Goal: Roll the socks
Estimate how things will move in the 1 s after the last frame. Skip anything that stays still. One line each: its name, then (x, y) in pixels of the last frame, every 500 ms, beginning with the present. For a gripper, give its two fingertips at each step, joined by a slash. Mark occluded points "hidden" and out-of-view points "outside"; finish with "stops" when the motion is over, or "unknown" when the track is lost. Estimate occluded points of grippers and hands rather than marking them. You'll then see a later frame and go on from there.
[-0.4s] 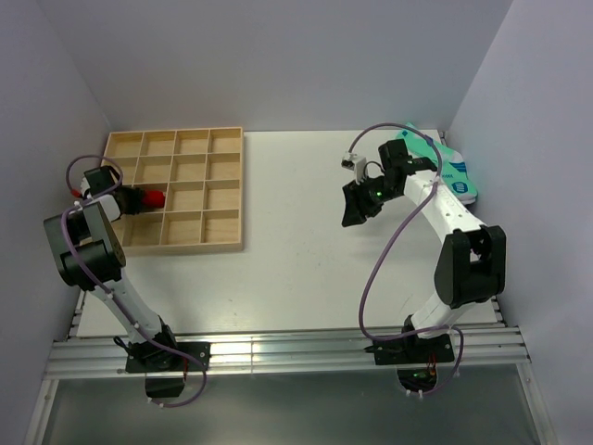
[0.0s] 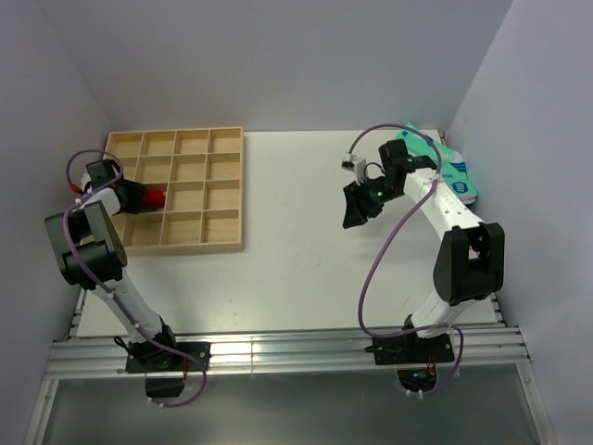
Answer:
robot's left gripper: (142, 204)/(145, 192) (140, 202)/(145, 186) (140, 186)/(148, 168)

